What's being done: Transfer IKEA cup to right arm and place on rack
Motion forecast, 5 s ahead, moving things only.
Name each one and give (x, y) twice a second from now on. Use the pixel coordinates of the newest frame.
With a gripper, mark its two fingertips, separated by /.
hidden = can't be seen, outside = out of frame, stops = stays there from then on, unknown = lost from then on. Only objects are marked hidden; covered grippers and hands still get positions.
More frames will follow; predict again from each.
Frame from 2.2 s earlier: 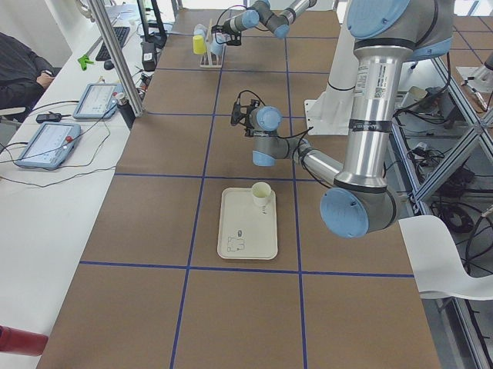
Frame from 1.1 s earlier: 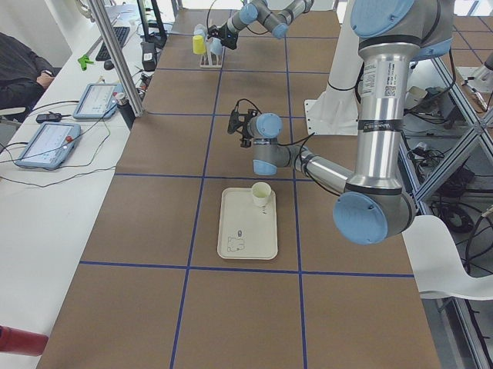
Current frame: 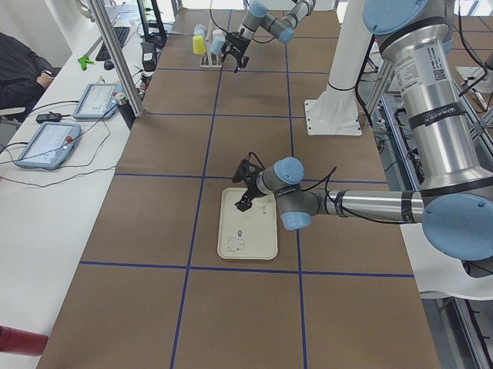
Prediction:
pale cream cup: (261, 194) (260, 193) (259, 192) (258, 189) (252, 175) (247, 162) (241, 113) (244, 98) (247, 86) (250, 79) (254, 80)
robot's left gripper: (237, 204)/(246, 185) (247, 205)/(256, 187) (250, 200)/(254, 192) (252, 197)/(253, 195) (251, 193)/(251, 193) (244, 171)/(244, 171) (237, 125)/(237, 125) (242, 96)/(243, 95) (247, 90)/(248, 89) (248, 88)/(248, 88) (253, 90)/(253, 89)
robot's right gripper: (236, 71)/(224, 62) (237, 72)/(225, 62) (237, 72)/(225, 63) (237, 73)/(225, 63) (237, 74)/(225, 64) (239, 76)/(226, 67) (243, 87)/(230, 80) (253, 92)/(238, 86) (260, 92)/(244, 87) (265, 89)/(248, 86) (267, 88)/(250, 84)

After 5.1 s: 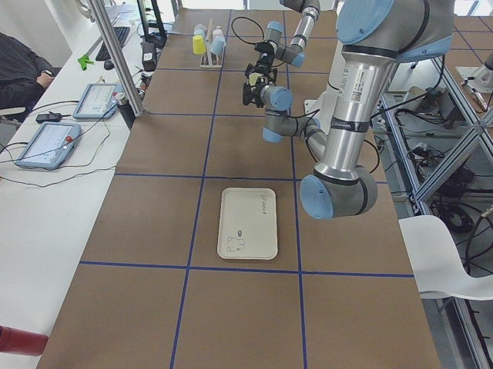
pale cream cup: (255, 81) (258, 82) (258, 82) (255, 83) (250, 85) (244, 84) (230, 78) (222, 59) (219, 36) (218, 27) (218, 18)
robot's left gripper: (254, 90)/(254, 90) (257, 92)/(257, 92) (257, 93)/(257, 93) (257, 92)/(257, 91) (255, 101)/(256, 83) (249, 120)/(251, 100) (244, 139)/(248, 119) (239, 155)/(246, 136) (237, 161)/(246, 143) stops
robot's right gripper: (267, 88)/(250, 84) (267, 87)/(250, 84) (267, 88)/(251, 85) (265, 88)/(252, 86) (265, 89)/(252, 86) (252, 90)/(241, 86) (237, 83)/(226, 77) (229, 60)/(219, 53) (225, 26)/(216, 20) (225, 1)/outside outside

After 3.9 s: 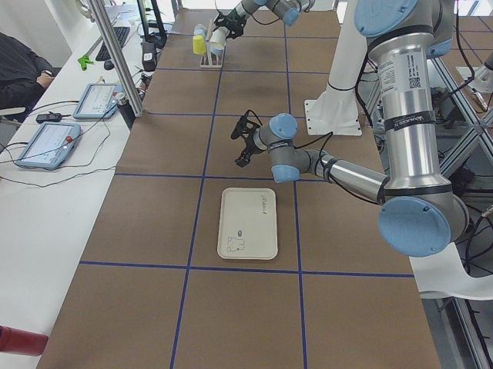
pale cream cup: (219, 38) (219, 29) (218, 20) (218, 11) (218, 14) (219, 18) (219, 22) (219, 25) (219, 27) stops
robot's right gripper: (225, 33)/(215, 26) (225, 5)/(215, 1) outside (223, 3)/(214, 2) (225, 9)/(216, 7) (225, 12)/(217, 12) (224, 14)/(216, 14) (224, 14)/(216, 15) (225, 17)/(217, 19) stops

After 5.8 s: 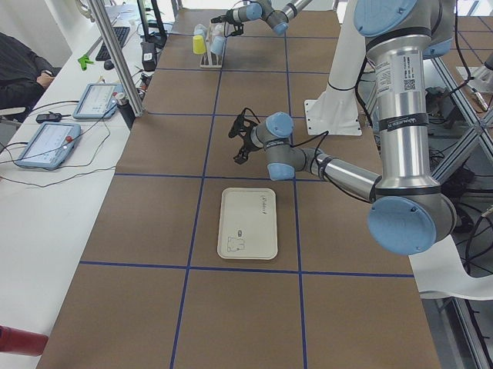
robot's left gripper: (236, 158)/(244, 140) (236, 158)/(244, 140) (235, 160)/(244, 141) (235, 165)/(244, 147) (233, 173)/(240, 154) (220, 181)/(228, 161) (205, 208)/(219, 190) (212, 250)/(228, 230) (228, 256)/(242, 233) (238, 252)/(251, 227) (244, 260)/(254, 233)
robot's right gripper: (223, 18)/(213, 21) (219, 16)/(208, 16) (220, 15)/(208, 6) (224, 12)/(215, 0) outside outside outside (253, 2)/outside stops

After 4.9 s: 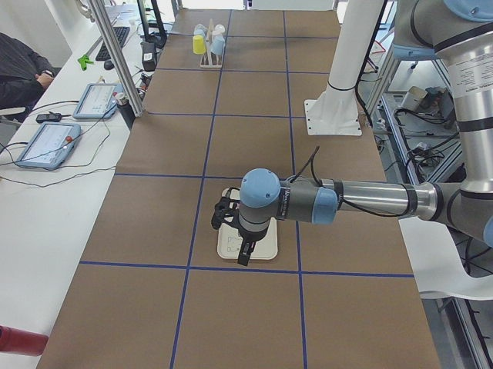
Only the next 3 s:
robot's left gripper: (244, 259)/(254, 233) (236, 255)/(247, 230) (234, 258)/(246, 233) (236, 262)/(247, 236) stops

